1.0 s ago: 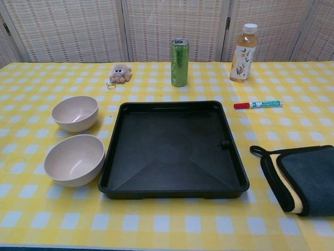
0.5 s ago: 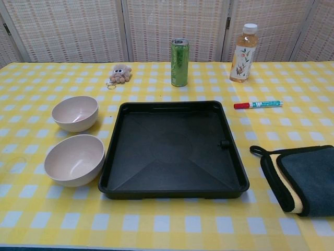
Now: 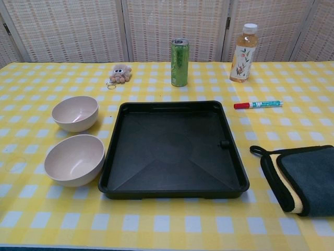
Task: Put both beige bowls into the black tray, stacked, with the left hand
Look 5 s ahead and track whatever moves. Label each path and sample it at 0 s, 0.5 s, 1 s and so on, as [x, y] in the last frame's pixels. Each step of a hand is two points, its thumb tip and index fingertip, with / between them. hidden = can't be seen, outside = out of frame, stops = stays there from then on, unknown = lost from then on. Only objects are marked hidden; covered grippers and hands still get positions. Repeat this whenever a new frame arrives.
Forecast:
beige bowl: [75, 160] [75, 160] [75, 160] [75, 160] [74, 156] [71, 140] [106, 122] [156, 133] [175, 136] stops
left robot hand: outside [17, 178]/[21, 162] [42, 181]/[48, 165] [53, 186]/[58, 171] [59, 183]/[59, 174] [58, 169]/[56, 163] [95, 150]/[93, 143] [135, 163]/[142, 152] [153, 165]/[169, 143] [141, 150]/[160, 115] [101, 132]/[113, 112]

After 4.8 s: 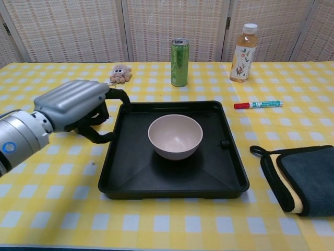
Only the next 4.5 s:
beige bowl: [75, 113] [75, 113] [75, 113] [81, 113] [92, 108] [117, 105] [152, 109] [173, 121] [176, 131] [176, 133]
left robot hand: [115, 135]/[128, 111] [80, 129]/[90, 114] [68, 129]/[77, 117] [72, 128]/[74, 121] [79, 122]/[80, 115] [100, 119]/[101, 111] [134, 124]/[136, 116] [155, 135]/[157, 128] [160, 144]/[166, 135] [130, 141]/[147, 104]

